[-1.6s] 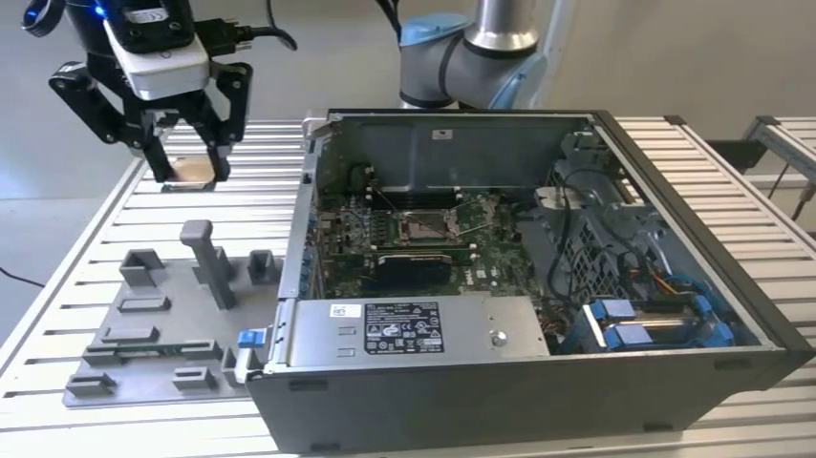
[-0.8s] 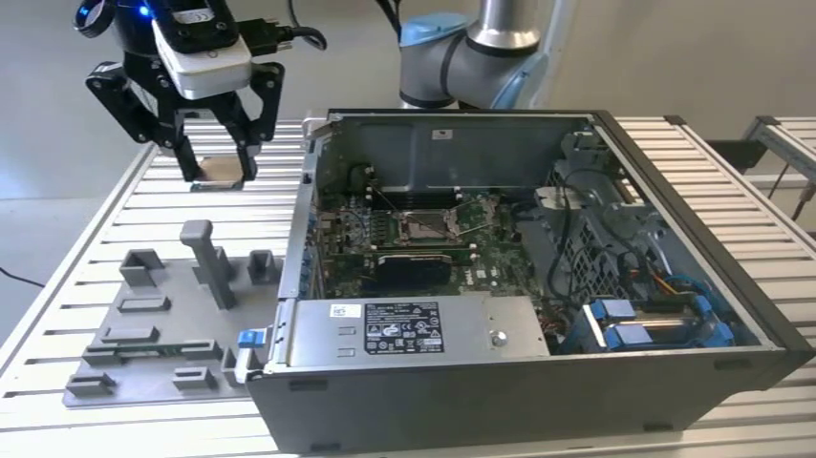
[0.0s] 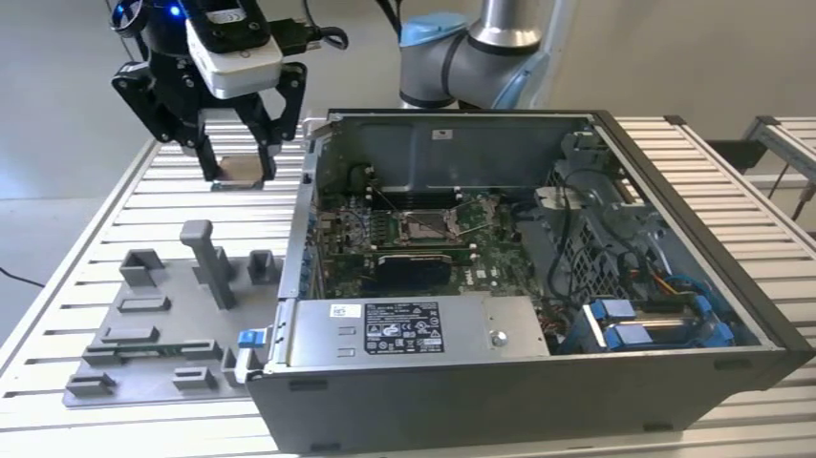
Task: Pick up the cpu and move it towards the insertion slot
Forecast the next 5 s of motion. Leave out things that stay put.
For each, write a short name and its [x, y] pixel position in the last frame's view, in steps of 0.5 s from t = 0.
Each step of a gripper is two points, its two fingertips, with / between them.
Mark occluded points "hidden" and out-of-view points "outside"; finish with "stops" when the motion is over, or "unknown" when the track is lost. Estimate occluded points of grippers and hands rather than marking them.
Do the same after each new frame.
square metallic CPU: [238, 172] [260, 171] [281, 170] [303, 170] [324, 169] [343, 169] [362, 169] [378, 169] [393, 168] [412, 168] [426, 168]
black two-finger gripper: [212, 177]/[268, 176] [233, 177]/[289, 175] [254, 176]/[310, 175] [275, 176]/[331, 175] [296, 176]/[352, 174] [315, 175]/[371, 173] [334, 174]/[390, 173] [350, 174]/[407, 173] [366, 174]/[421, 173] [385, 173]/[439, 172] [401, 173]/[453, 172]

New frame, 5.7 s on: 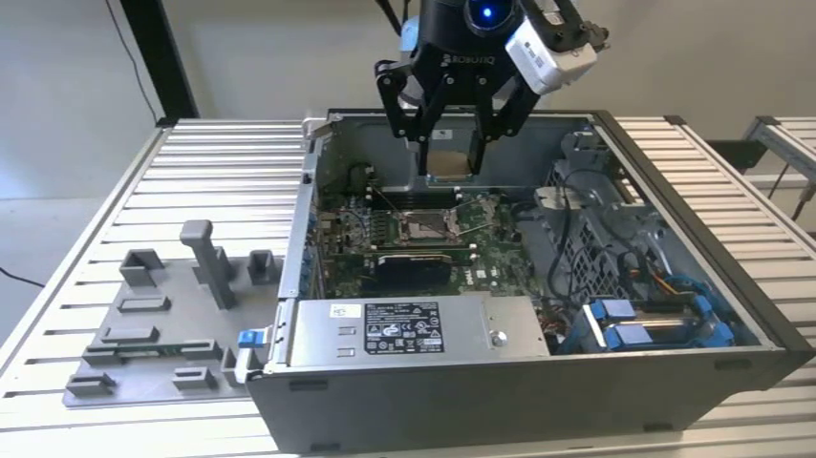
square metallic CPU: [447, 167] [447, 167] [447, 163] [446, 157] [442, 146] [440, 137] [438, 132] [437, 130] [435, 127] [434, 123] [436, 119]
black two-finger gripper: [422, 172]/[474, 170] [422, 172]/[474, 170] [421, 168]/[473, 167] [420, 162]/[471, 161] [418, 150]/[467, 150] [416, 141]/[464, 141] [415, 137]/[462, 137] [414, 135]/[460, 135] [412, 132]/[458, 132] [412, 126]/[457, 126] [416, 122]/[458, 122]

